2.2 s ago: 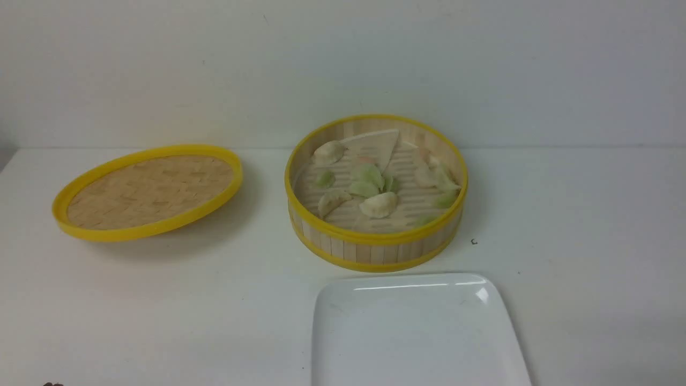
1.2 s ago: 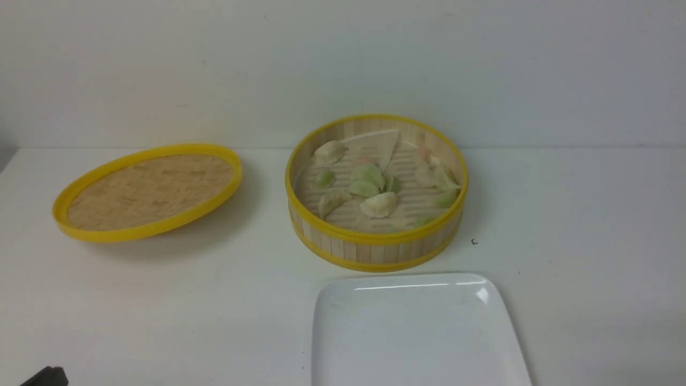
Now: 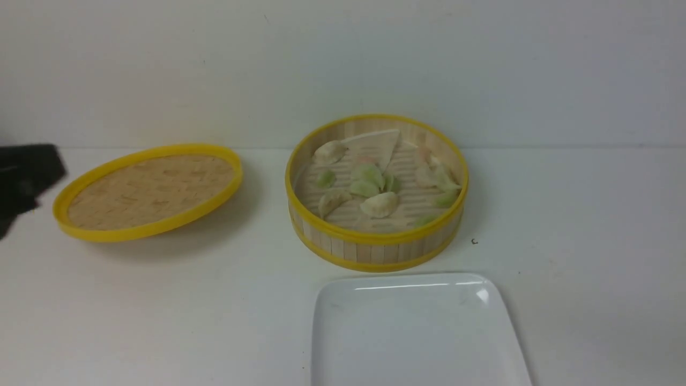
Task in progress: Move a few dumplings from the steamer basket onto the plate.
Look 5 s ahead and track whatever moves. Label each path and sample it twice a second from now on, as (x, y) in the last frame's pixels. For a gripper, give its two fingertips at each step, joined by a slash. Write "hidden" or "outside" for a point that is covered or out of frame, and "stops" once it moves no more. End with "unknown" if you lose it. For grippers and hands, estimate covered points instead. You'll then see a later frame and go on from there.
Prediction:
white dumpling: (332, 202) (332, 202) hidden hidden hidden (361, 172) (393, 320) (405, 379) stops
robot's left gripper: (63, 166)/(63, 166) (233, 252)/(233, 252) (323, 156)/(330, 160) (322, 192)/(348, 211) (323, 182)/(334, 188) (367, 192)/(381, 199) (384, 354)/(399, 369) (370, 306)/(376, 312) (242, 303)/(242, 303) (181, 333)/(181, 333) (174, 336)/(174, 336)
robot's right gripper: outside outside outside (678, 266)/(678, 266) (672, 264)/(672, 264) (671, 264)/(671, 264) (673, 255)/(673, 255) (603, 134)/(603, 134) (432, 148)/(441, 145) (409, 162)/(435, 152) (412, 172)/(426, 165)

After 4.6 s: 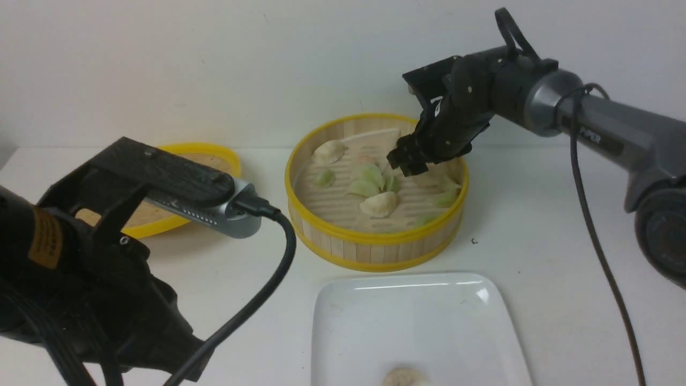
pink dumpling: (426, 175) (423, 186) (418, 195) hidden (427, 163) (459, 222) (447, 295) (412, 318) stops
robot's left gripper: (176, 337)/(176, 337) (174, 336)/(174, 336) (174, 335)/(174, 335) (180, 327)/(180, 327) (178, 323)/(178, 323) (189, 305)/(189, 305) (203, 285)/(203, 285) (210, 296)/(210, 296) (235, 265)/(235, 265) (169, 232)/(169, 232) (60, 331)/(60, 331)
robot's right gripper: (407, 168)/(432, 158) (413, 174)/(426, 168) (415, 158)/(415, 158) (404, 178)/(415, 173) (410, 201)/(422, 194) (441, 142)/(457, 136) (440, 317)/(461, 313) (491, 235)/(504, 232) outside outside outside

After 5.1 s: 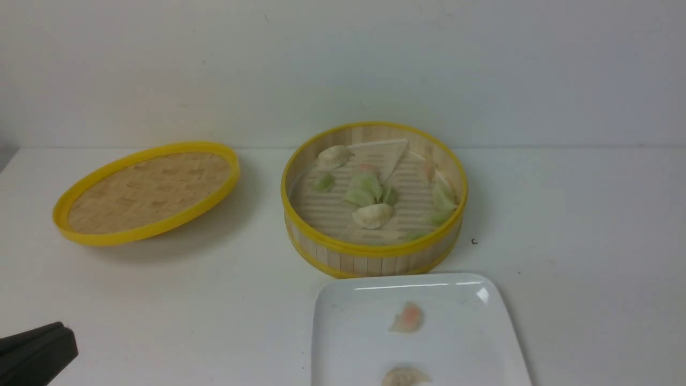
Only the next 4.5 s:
robot's left gripper: (65, 343)/(65, 343) (48, 360)/(48, 360) outside stops

